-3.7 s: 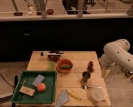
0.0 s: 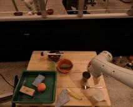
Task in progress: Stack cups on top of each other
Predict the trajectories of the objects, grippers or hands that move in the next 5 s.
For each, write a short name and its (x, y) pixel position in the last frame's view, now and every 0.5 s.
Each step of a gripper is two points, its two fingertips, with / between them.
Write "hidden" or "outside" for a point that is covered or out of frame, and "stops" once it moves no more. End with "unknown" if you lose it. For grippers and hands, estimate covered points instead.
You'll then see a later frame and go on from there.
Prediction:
robot's right gripper: (96, 84)/(89, 70) (96, 86)/(88, 71) (95, 82)/(86, 69) (97, 81)/(83, 73) (96, 81)/(82, 76) (95, 81)/(81, 76) (94, 81)/(80, 77) (93, 80)/(79, 77) (91, 80)/(80, 77) (87, 79)/(84, 78) (86, 77)/(85, 77)

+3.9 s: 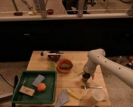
dark metal cup: (86, 77) (86, 76) (85, 75) (85, 74) (84, 72) (83, 70) (81, 69) (79, 68) (77, 67) (74, 66) (72, 65)
robot's right gripper: (92, 80)/(79, 77) (88, 79)/(83, 78) (86, 78)/(85, 78) (85, 76)/(85, 75) (85, 74)/(84, 74) (84, 72)/(83, 72) (84, 71)/(79, 71) (83, 70)/(74, 68) (79, 67)/(72, 66) (74, 65)/(72, 65) (72, 65)/(68, 64)

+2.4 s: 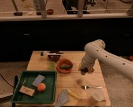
dark metal cup: (84, 70) (82, 69) (79, 68) (77, 67) (75, 66) (73, 65) (70, 64) (68, 63) (66, 62) (64, 61) (61, 60)
robot's right gripper: (84, 73)/(83, 72) (84, 72)/(81, 71) (83, 70)/(74, 69) (80, 68)/(72, 66) (74, 66)/(72, 65) (73, 65)/(69, 65) (70, 64)/(69, 64) (67, 63)/(66, 63) (64, 63)/(63, 63) (63, 62)/(62, 62) (62, 62)/(60, 62)

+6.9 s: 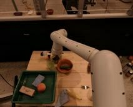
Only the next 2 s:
dark metal cup: (55, 59) (57, 59) (55, 58) (52, 58) (51, 58)
robot's right gripper: (56, 61)/(55, 61) (59, 61)/(55, 62) (55, 60)/(54, 60) (53, 60)/(52, 60) (50, 61)/(49, 61)

